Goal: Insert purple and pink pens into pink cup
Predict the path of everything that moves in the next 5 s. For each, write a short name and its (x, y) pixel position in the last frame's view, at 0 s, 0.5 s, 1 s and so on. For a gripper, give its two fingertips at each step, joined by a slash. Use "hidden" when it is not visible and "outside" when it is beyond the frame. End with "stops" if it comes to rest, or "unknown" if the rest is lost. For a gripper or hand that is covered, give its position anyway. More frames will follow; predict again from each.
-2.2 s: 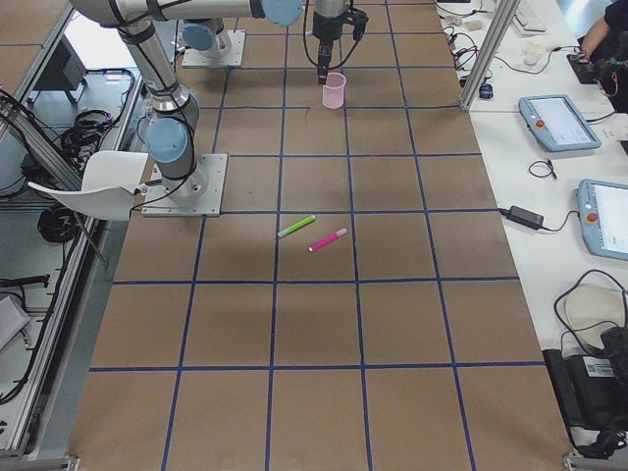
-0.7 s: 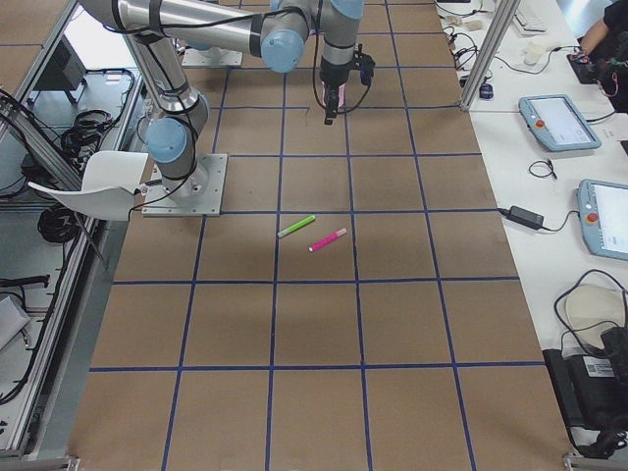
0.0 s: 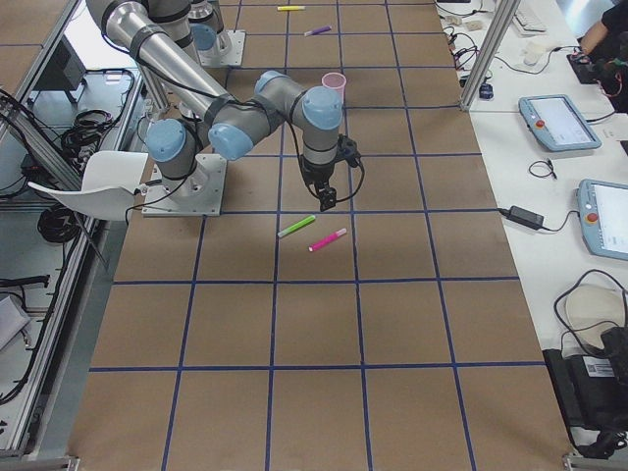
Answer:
pink pen: (328, 239) (328, 239) (328, 239) (328, 239) (328, 239) (328, 239) (328, 239) (329, 236) (343, 202) (358, 167) (353, 128)
left gripper: (324, 210)/(331, 203) (330, 237)/(328, 229) (331, 250)/(324, 242) (328, 254)/(320, 246) (325, 258)/(316, 249) (323, 257)/(316, 250) (321, 256)/(315, 250) (322, 251)/(317, 247) (338, 215)/(334, 211) (354, 178)/(350, 176) (351, 138)/(347, 138)

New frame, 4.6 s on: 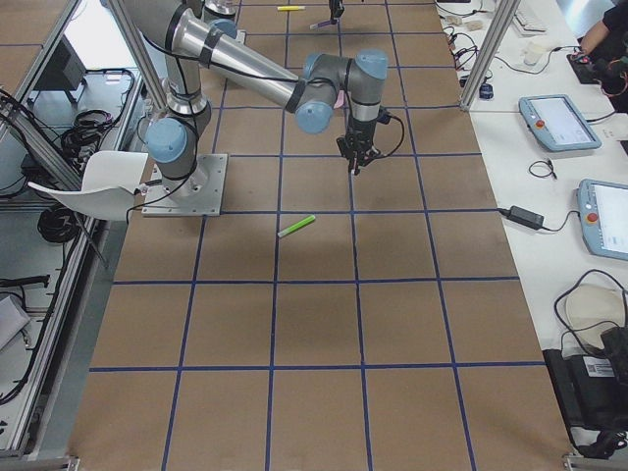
pink pen: (359, 164) (353, 124) (343, 98) (331, 79) (329, 81) (329, 86) stops
purple pen: (322, 25) hidden hidden hidden hidden hidden hidden hidden hidden hidden (336, 59)
left gripper: (356, 175)/(352, 173) (351, 134)/(347, 134) (341, 104)/(337, 104) (329, 80)/(325, 80) (325, 79)/(321, 79) (325, 78)/(318, 78) (331, 76)/(316, 76) (345, 74)/(320, 74) (355, 87)/(341, 83) (363, 98)/(360, 91) (360, 100)/(361, 92)
right gripper: (335, 23)/(333, 20) outside outside outside outside outside outside outside outside outside (345, 52)/(343, 49)

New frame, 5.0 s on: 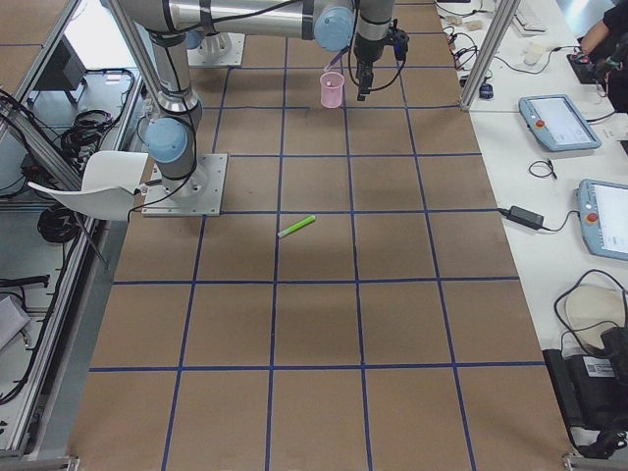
purple pen: (336, 59) (334, 66) (334, 71) (334, 76) (334, 80) (334, 82) stops
left gripper: (361, 100)/(362, 92) (345, 97)/(347, 89) (338, 93)/(340, 86) (336, 90)/(337, 83) (334, 87)/(335, 80) (332, 88)/(333, 81) (331, 90)/(332, 83) (329, 92)/(330, 84) stops
right gripper: (345, 51)/(343, 48) (343, 58)/(341, 55) (341, 63)/(339, 60) (340, 67)/(338, 63) (340, 70)/(338, 66) (340, 71)/(337, 66) (340, 71)/(337, 66) (340, 72)/(337, 65) outside outside outside

